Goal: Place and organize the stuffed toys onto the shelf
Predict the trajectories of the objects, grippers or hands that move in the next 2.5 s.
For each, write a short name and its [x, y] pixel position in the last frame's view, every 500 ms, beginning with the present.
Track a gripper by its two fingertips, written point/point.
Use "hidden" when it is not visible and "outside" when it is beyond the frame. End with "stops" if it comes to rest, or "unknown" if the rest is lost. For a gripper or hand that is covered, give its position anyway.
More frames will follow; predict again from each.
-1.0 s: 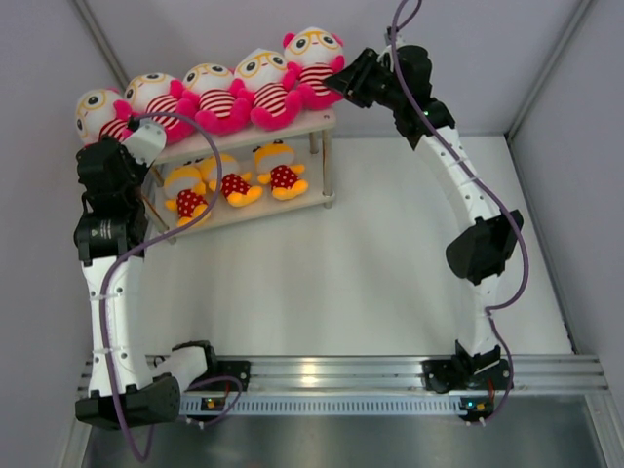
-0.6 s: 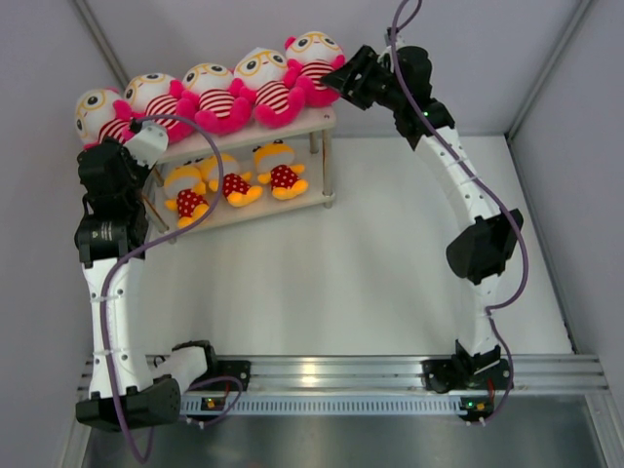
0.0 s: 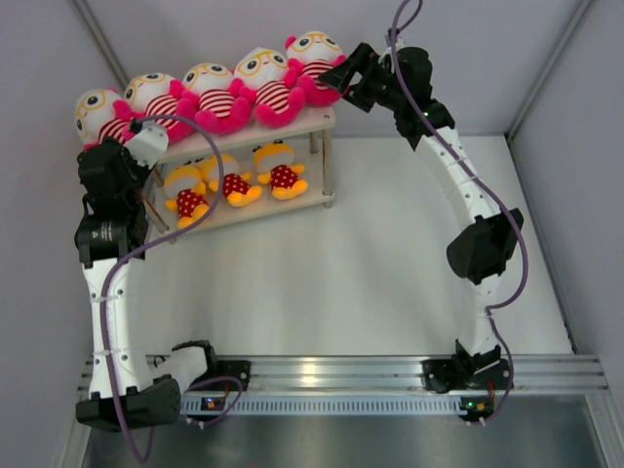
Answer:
robot's left gripper: [97, 165]/[118, 173] [95, 164]/[119, 174] [86, 159]/[119, 170] [126, 214]/[160, 228] [163, 299]/[188, 310] [166, 295]/[193, 301]
robot's right gripper: [319, 79]/[338, 93] [320, 76]/[341, 91] [335, 60]/[357, 74] [434, 110]/[465, 125] [449, 216]/[479, 232] [449, 215]/[480, 230]

